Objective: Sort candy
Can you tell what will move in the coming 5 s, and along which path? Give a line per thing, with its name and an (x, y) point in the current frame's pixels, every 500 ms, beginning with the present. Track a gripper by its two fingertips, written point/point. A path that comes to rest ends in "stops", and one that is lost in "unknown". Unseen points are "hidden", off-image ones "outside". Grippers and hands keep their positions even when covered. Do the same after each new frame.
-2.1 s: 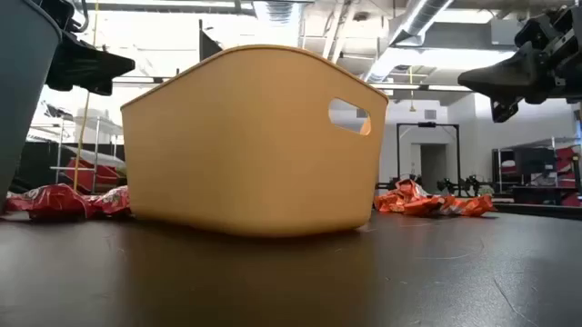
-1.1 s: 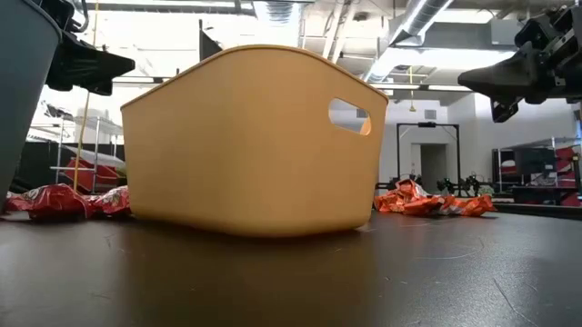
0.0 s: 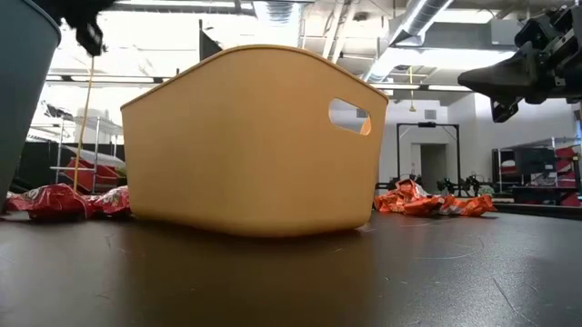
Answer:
red wrapped candy: (84, 204) (84, 204) (84, 204) (84, 204) (84, 204) (82, 203) (96, 185) (102, 138) (84, 88) (60, 38) hidden
left gripper: (118, 0)/(115, 0) (105, 98)/(105, 95) (68, 168)/(81, 164) (52, 202)/(75, 198) (50, 207)/(73, 203) (60, 208)/(73, 205) (80, 182)/(90, 178) (99, 128)/(106, 125) (82, 71)/(90, 68) (56, 14)/(65, 11) outside
right gripper: (457, 81)/(460, 77) (457, 81)/(460, 77) (459, 49)/(462, 46) (458, 15)/(461, 13) (447, 52)/(450, 47) stops

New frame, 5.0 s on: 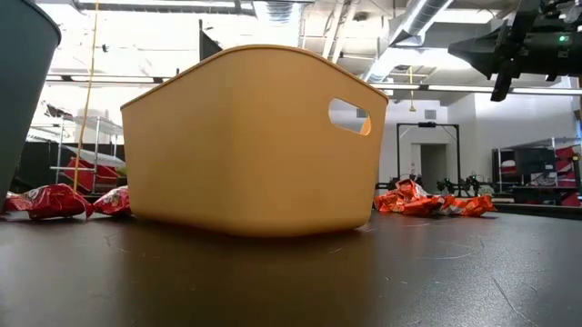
orange plastic basket: (254, 144) (254, 144) (254, 144) (254, 144) (255, 143) (259, 143) (263, 143) (277, 142) (294, 134) (333, 108) (391, 124)
red wrapped candy: (118, 202) (118, 202) (118, 202) (118, 202) (119, 202) (119, 201) (120, 201) (122, 201) (121, 201) (111, 180) (106, 94)
left gripper: outside outside outside outside (129, 135)/(137, 132) (119, 164)/(129, 161) (109, 193)/(120, 189) (116, 200)/(131, 195) (121, 206)/(137, 202) (120, 192)/(127, 189) (103, 92)/(110, 89)
right gripper: (447, 51)/(450, 46) (447, 51)/(450, 46) (431, 63)/(434, 59) (415, 76)/(418, 71) (399, 88)/(401, 84) (382, 99)/(381, 95) (366, 111)/(362, 106) (371, 106)/(366, 101) (375, 102)/(369, 96) (377, 102)/(372, 97) (387, 104)/(381, 99)

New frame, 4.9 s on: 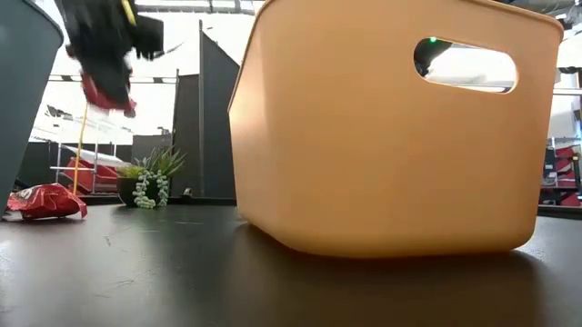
gray plastic basket: (20, 96) (20, 96) (20, 96) (44, 121) stops
left gripper: (119, 105)/(126, 102) (36, 41)/(44, 38) (14, 73)/(27, 69) (4, 64)/(18, 56) (62, 38)/(69, 33) (127, 23)/(131, 19) (153, 21)/(156, 15) (151, 22)/(155, 17) (151, 23)/(155, 17) (166, 40)/(170, 35) (188, 53)/(193, 47)
right gripper: (387, 104)/(381, 99) (387, 104)/(381, 99) (393, 116)/(386, 111) (400, 145)/(387, 140) (390, 164)/(376, 158) (388, 160)/(373, 154) (391, 154)/(376, 149) (375, 163)/(362, 159) (375, 173)/(368, 169) (400, 112)/(393, 108) (462, 23)/(456, 19)

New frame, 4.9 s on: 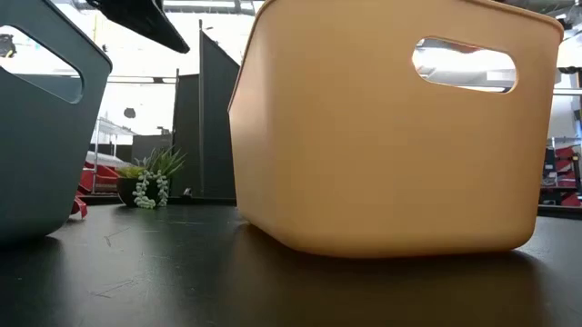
gray plastic basket: (44, 121) (44, 121) (44, 121) (44, 121) (65, 125) (79, 128) stops
left gripper: (185, 54)/(189, 49) (203, 52)/(210, 39) (222, 98)/(232, 87) (238, 142)/(253, 133) (250, 168)/(263, 153) (256, 185)/(269, 167) (255, 185)/(268, 168) (256, 176)/(268, 159) (266, 129)/(271, 111) (253, 32)/(257, 15) (247, 46)/(252, 32)

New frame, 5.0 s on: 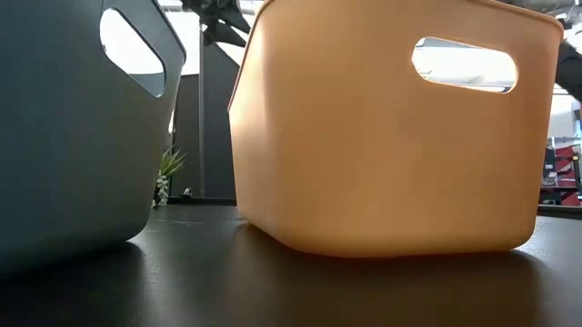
left gripper: (247, 46)/(252, 32) (245, 45)/(249, 31) (242, 43)/(247, 31) (238, 44)/(243, 33) (232, 48)/(237, 37) (227, 50)/(232, 38) (229, 44)/(233, 30) (231, 37)/(234, 21) stops

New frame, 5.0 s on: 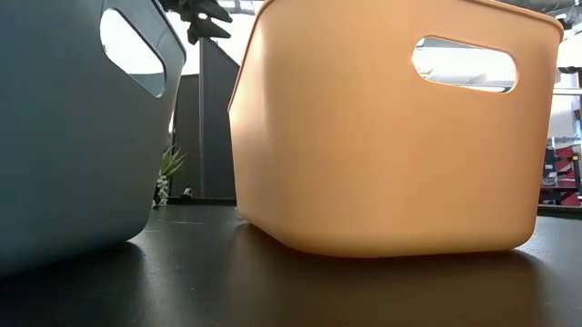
left gripper: (230, 36)/(232, 21) (228, 40)/(230, 25) (224, 49)/(226, 35) (224, 49)/(226, 36) (223, 50)/(226, 37) (223, 50)/(226, 37) (223, 50)/(226, 37) (222, 50)/(225, 38) (221, 52)/(223, 39) stops

